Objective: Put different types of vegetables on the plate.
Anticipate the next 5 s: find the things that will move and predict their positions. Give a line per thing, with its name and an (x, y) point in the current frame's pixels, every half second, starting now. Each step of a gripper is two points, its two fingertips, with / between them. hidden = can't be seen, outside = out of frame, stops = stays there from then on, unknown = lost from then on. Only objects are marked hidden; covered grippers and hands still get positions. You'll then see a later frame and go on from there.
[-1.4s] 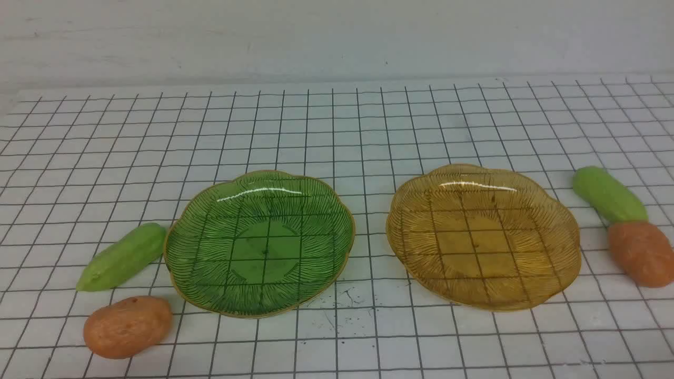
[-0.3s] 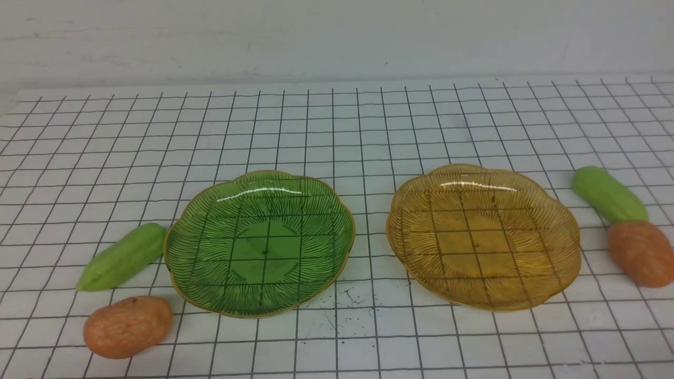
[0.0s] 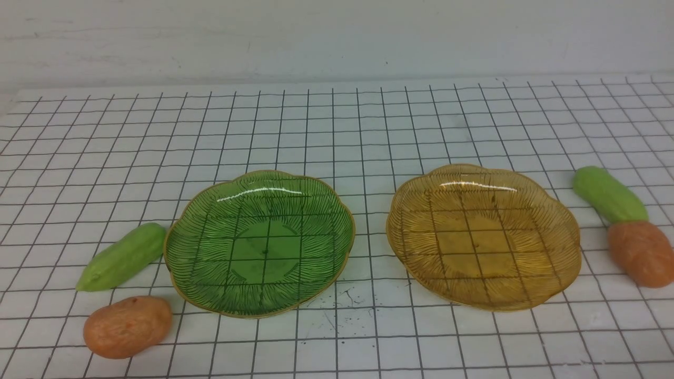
brown potato: (128, 326) (128, 326) (128, 326) (128, 326) (128, 326) (130, 326) (144, 307) (172, 263) (201, 218) (241, 251) (251, 244)
robot's left gripper: outside outside (78, 300)/(78, 300) (80, 354)/(80, 354) (79, 333)/(114, 336) (101, 304)/(132, 324) (116, 314)/(141, 333) (86, 319)/(122, 330) (154, 195)/(193, 191) (219, 247)/(255, 245) (217, 229)/(268, 226)

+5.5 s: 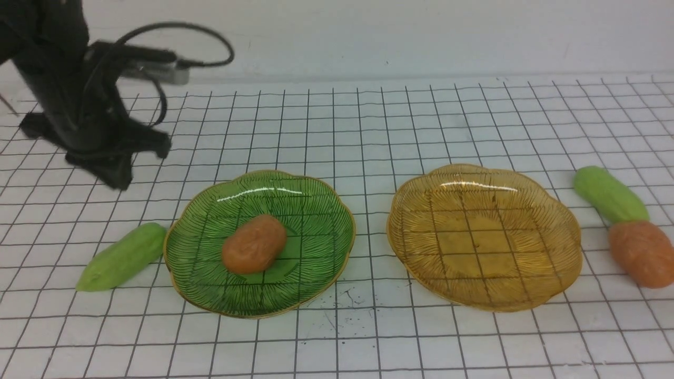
green cucumber: (123, 257) (123, 257) (122, 256) (137, 204) (212, 120) (404, 206) (487, 238) (497, 235) stops
brown potato: (642, 253) (642, 253) (642, 253) (642, 253) (642, 253) (642, 253) (642, 253) (643, 253) (643, 253) (645, 251) (602, 236)
robot's left gripper: (124, 180)/(127, 181) (76, 254)/(96, 256) (86, 262)/(130, 270) (85, 265)/(111, 270) (212, 136)/(237, 130) (435, 234)/(461, 240) (438, 236)/(484, 251) (358, 114)/(360, 114) (219, 133)/(219, 133) (226, 149)/(226, 149) (226, 149)/(226, 149)
robot's right gripper: outside outside outside outside outside outside outside outside outside (633, 247)/outside (645, 264)/outside

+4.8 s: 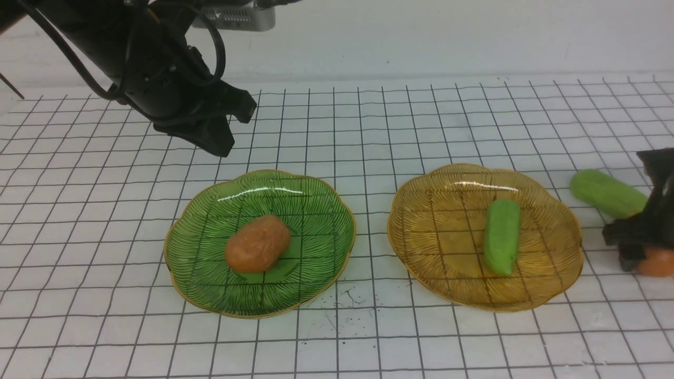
brown potato: (258, 244) (258, 244) (258, 244) (239, 248) (219, 256) (230, 241) (245, 227) (250, 224) stops
brown potato: (649, 247) (509, 213) (370, 185) (310, 238) (303, 248) stops
green cucumber: (616, 198) (616, 198) (616, 198) (616, 198) (616, 198) (616, 198) (616, 198) (611, 178) (545, 186) (480, 214) (446, 227)
robot's left gripper: (226, 149)/(226, 149) (226, 149)/(226, 149) (208, 146)/(208, 146) (173, 122)/(173, 122) stops
robot's right gripper: (630, 265)/outside (651, 164)/outside (356, 198)/(393, 197) (290, 245)/(339, 239) (352, 155)/(389, 144) (608, 87)/(620, 85) (604, 183)/(658, 172) (604, 203)/(633, 197) (544, 187)/(576, 193) (459, 222)/(508, 232) (522, 245)/(560, 244)

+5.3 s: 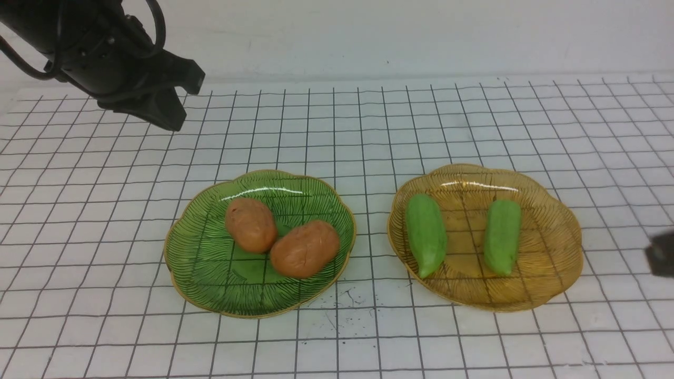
robot's left gripper: (178, 122)/(178, 122) (181, 122)/(181, 122) (181, 122)/(181, 122) (181, 122)/(181, 122) (168, 98)/(168, 98) (114, 153)/(114, 153) (66, 329)/(66, 329) (77, 329)/(77, 329) (60, 352)/(60, 352) outside outside
robot's right gripper: (652, 257)/(653, 257) outside outside outside outside outside stops

